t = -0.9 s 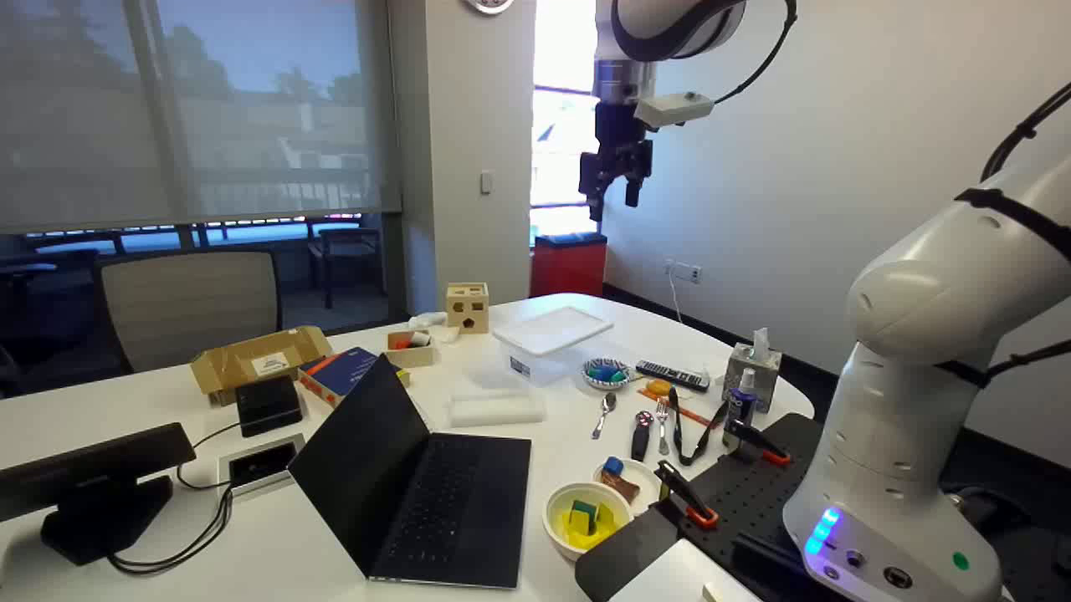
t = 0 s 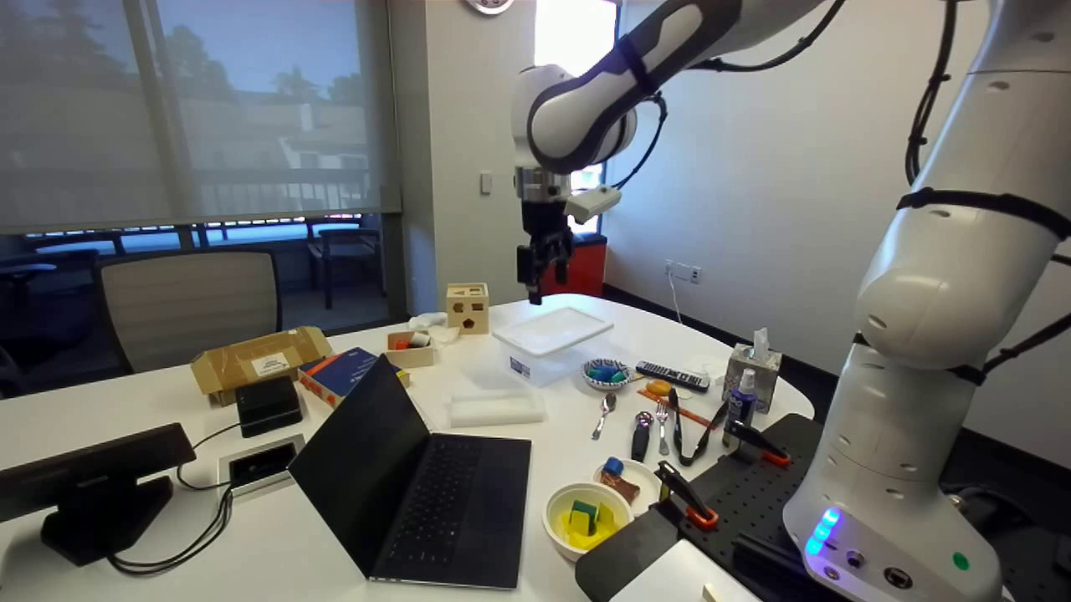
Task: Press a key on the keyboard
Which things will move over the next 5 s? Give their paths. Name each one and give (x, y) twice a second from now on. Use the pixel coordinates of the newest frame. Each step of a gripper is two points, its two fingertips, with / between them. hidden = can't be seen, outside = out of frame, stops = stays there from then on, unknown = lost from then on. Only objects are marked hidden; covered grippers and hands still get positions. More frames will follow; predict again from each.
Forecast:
gripper: (559, 283)/(536, 301) (489, 345)/(470, 368) (465, 380)/(453, 394) (452, 408)/(451, 409) (448, 428)/(448, 428) (444, 436)/(444, 437) (441, 448)/(441, 449) (441, 448)/(440, 448) (441, 438)/(441, 438) (454, 403)/(448, 410) (473, 372)/(453, 388)

